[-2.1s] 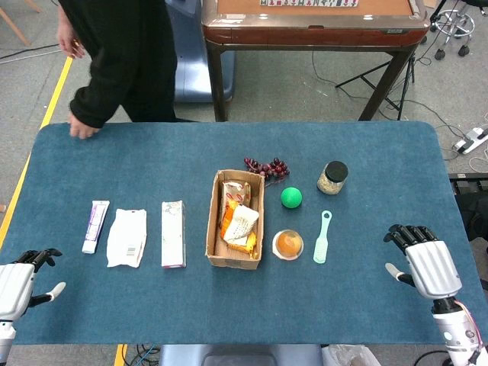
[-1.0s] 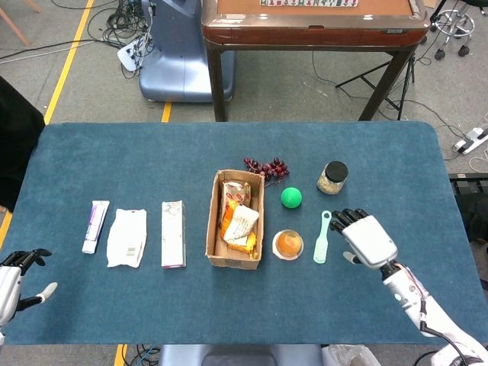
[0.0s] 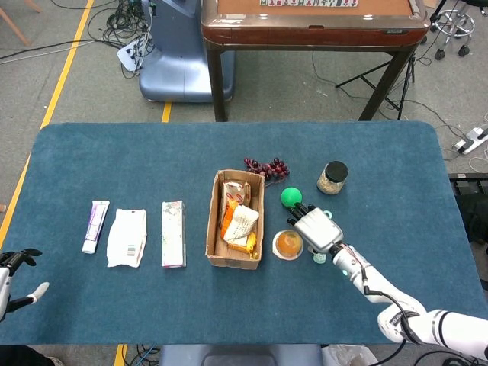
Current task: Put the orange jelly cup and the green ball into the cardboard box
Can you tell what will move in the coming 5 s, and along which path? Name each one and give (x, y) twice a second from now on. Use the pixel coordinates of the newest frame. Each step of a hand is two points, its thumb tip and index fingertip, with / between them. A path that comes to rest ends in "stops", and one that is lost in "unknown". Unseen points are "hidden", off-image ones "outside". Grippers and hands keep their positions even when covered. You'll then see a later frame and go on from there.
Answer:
orange jelly cup: (287, 245) (287, 245) (287, 245) (287, 243) (286, 240) (263, 223) (237, 225) (229, 236) (228, 246) stops
right robot hand: (309, 249)/(288, 222) (300, 253)/(278, 226) (298, 254)/(276, 228) (298, 253)/(278, 227) (298, 252)/(280, 224) (277, 236)/(256, 207) (251, 233)/(226, 203) (257, 226)/(226, 192) (290, 208)/(267, 170) (313, 197)/(297, 159) (312, 204)/(296, 168)

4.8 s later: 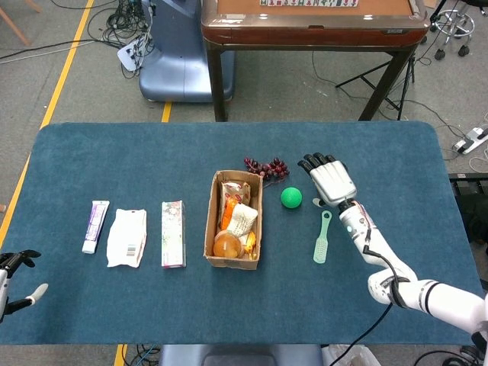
green ball: (291, 197) (291, 197) (291, 197) (291, 197) (288, 193) (280, 188) (258, 195) (233, 215) (225, 222) stops
right robot hand: (313, 201)/(298, 163) (309, 209)/(294, 175) (300, 210)/(287, 179) (295, 208)/(283, 181) (292, 205)/(281, 180) (284, 201)/(272, 174) (264, 208)/(250, 181) (252, 218)/(230, 184) (277, 217)/(255, 179) (330, 224)/(317, 186) (382, 246)/(378, 205)

